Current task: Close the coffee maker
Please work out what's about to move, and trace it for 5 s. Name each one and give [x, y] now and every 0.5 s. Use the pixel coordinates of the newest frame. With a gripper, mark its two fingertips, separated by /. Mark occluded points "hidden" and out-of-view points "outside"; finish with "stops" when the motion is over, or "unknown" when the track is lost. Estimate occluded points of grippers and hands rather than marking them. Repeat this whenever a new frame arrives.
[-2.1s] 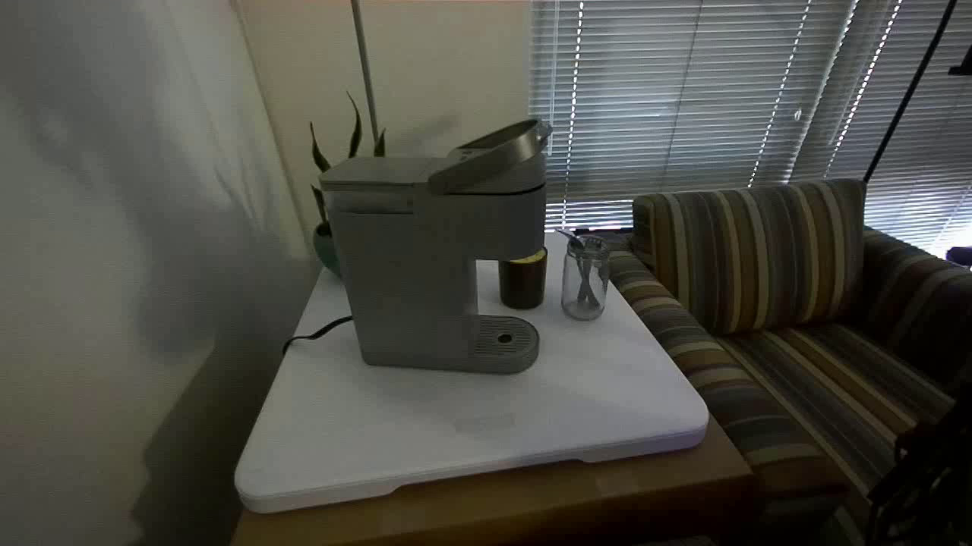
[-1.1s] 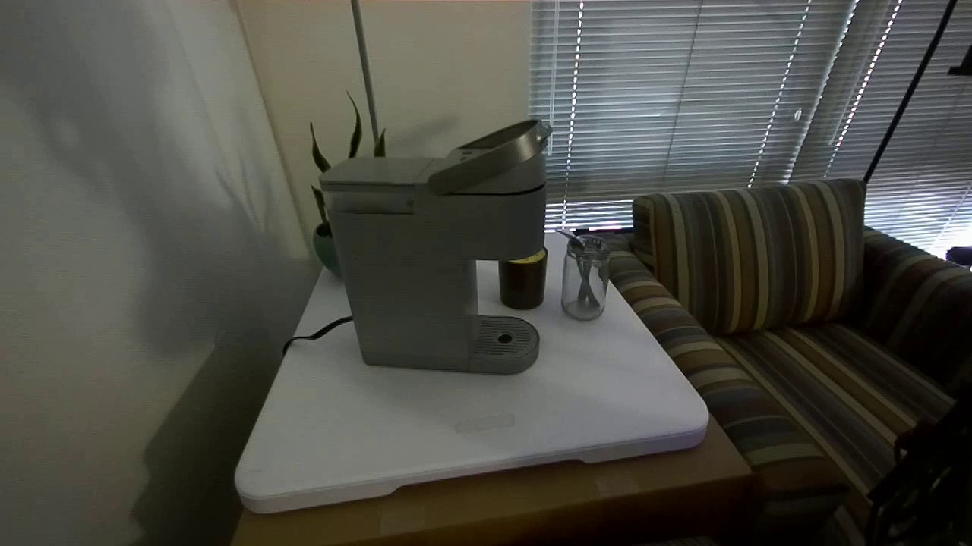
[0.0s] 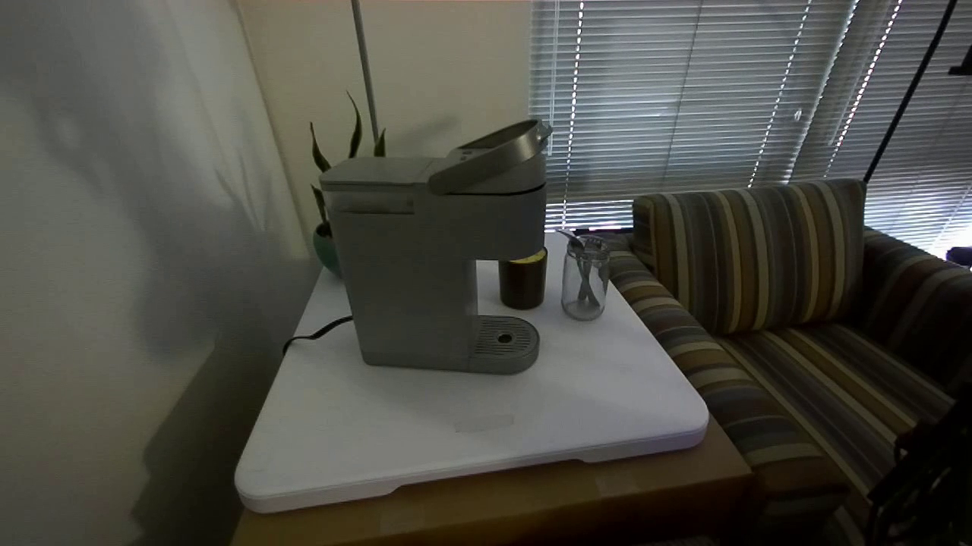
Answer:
gripper: outside outside outside [623, 31]/outside [609, 100]/[548, 31] [586, 86]/[535, 9] [591, 101]/[538, 30] [552, 108]/[520, 63] [535, 126]/[531, 121] [552, 139]/[552, 139] [560, 147]/[560, 147]

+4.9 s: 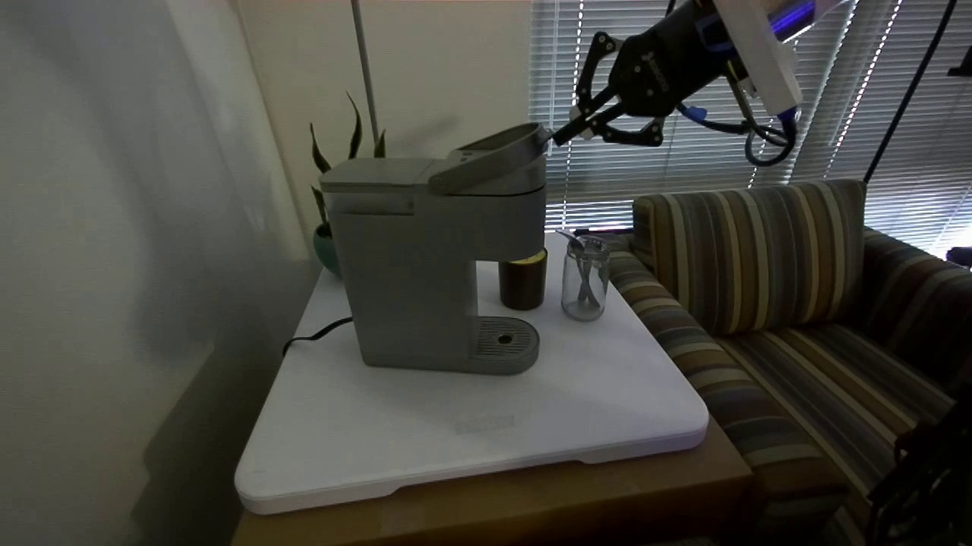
gripper: [559, 146]/[559, 145] [575, 145]/[575, 144] [592, 90]/[591, 89] [553, 70]/[552, 70] [536, 138]/[535, 137] [535, 143]/[535, 143] [536, 144]/[536, 143] [539, 146]/[539, 146] [543, 191]/[543, 190] [532, 193]/[531, 192] [526, 165]/[526, 164]

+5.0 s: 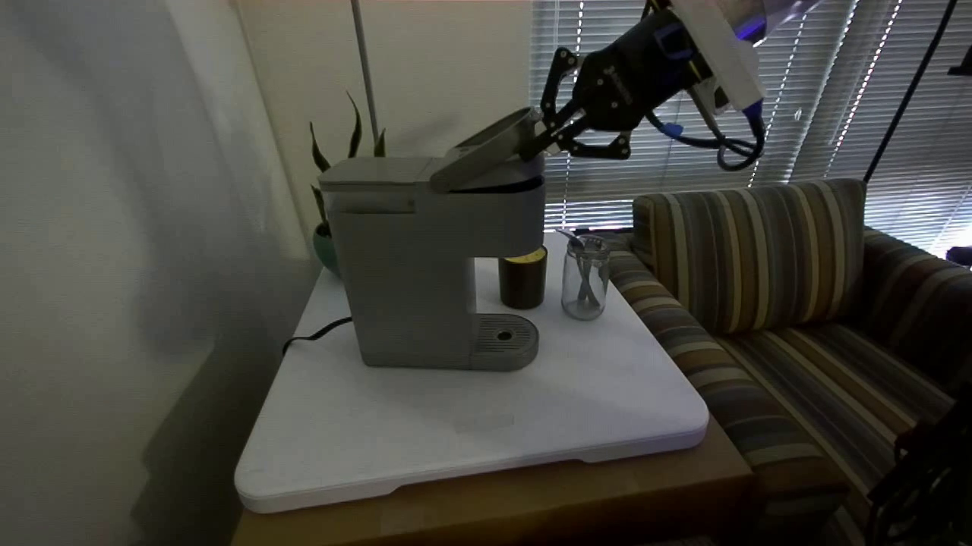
gray coffee maker lid with silver handle: [488, 150] [490, 159] [491, 160] [492, 160] [492, 161] [492, 161] [491, 166] stops
gripper: [526, 165]/[526, 164] [525, 154]/[525, 154] [514, 121]/[514, 120] [526, 112]/[525, 111] [532, 133]/[532, 133] [532, 136]/[531, 135] [534, 142]/[533, 142] [535, 163]/[535, 162] stops

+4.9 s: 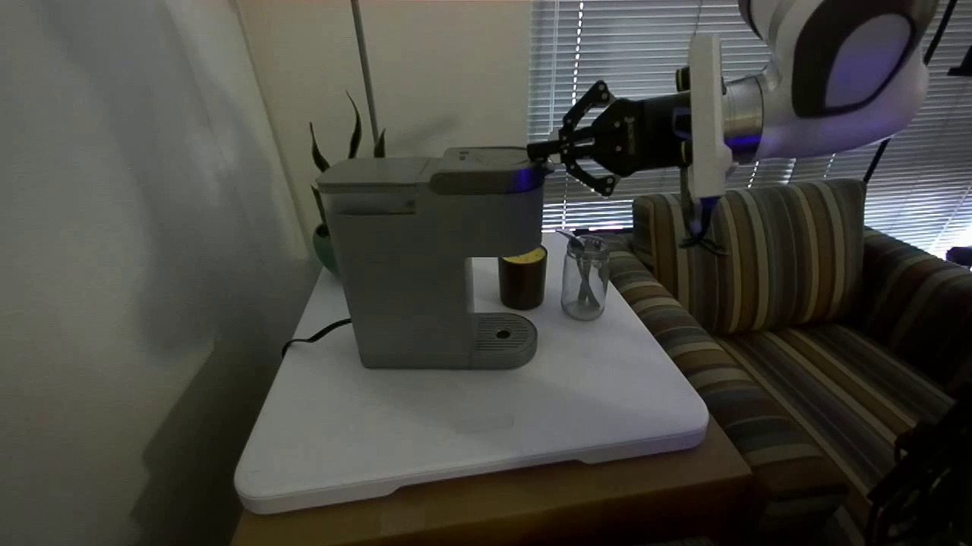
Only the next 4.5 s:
gripper: [530, 162]/[530, 161] [530, 162]/[530, 161] [530, 163]/[530, 162] [530, 163]/[530, 163] [560, 133]/[560, 133] [571, 114]/[571, 114] [629, 187]/[629, 186] [724, 96]/[723, 96] outside outside

